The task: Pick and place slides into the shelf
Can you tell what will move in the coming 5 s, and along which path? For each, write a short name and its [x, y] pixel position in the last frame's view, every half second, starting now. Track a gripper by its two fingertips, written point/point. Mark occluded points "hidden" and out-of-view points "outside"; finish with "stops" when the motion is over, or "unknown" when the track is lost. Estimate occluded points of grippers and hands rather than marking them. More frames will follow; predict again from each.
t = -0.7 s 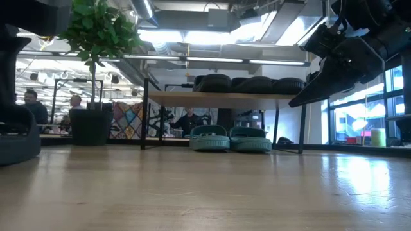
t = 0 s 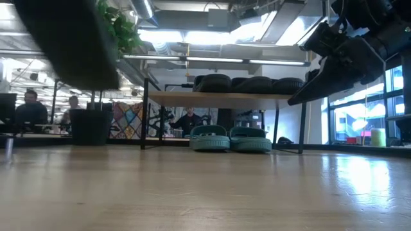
black slide sandal: [64, 35] [115, 51] [166, 67] [177, 79] stops
robot's left gripper: [97, 35]/[97, 35] [175, 26]/[175, 26] [185, 56]/[185, 56] [185, 75]/[185, 75] [185, 77]/[185, 77] [185, 75]/[184, 78] [190, 31]/[190, 28] [166, 20]/[164, 14] [129, 36]/[127, 31] [110, 35]/[106, 30] [109, 44]/[106, 39]
robot's right gripper: [293, 99]/[287, 102] [291, 97]/[286, 100] [291, 97]/[285, 99] [290, 95]/[285, 98] [290, 96]/[285, 99] [290, 95]/[285, 99] [283, 81]/[279, 89] [276, 49]/[272, 58] [292, 44]/[289, 54] [306, 54]/[302, 63] [322, 52]/[316, 62]

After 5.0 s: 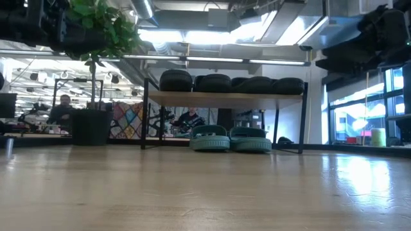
robot's left gripper: [109, 44]/[106, 39] [112, 55]/[109, 50] [114, 64]/[111, 59] stops
robot's right gripper: [322, 52]/[316, 62] [325, 54]/[318, 64] [325, 54]/[318, 64] [325, 60]/[318, 68] [326, 62]/[319, 68] [326, 65]/[319, 74] stops

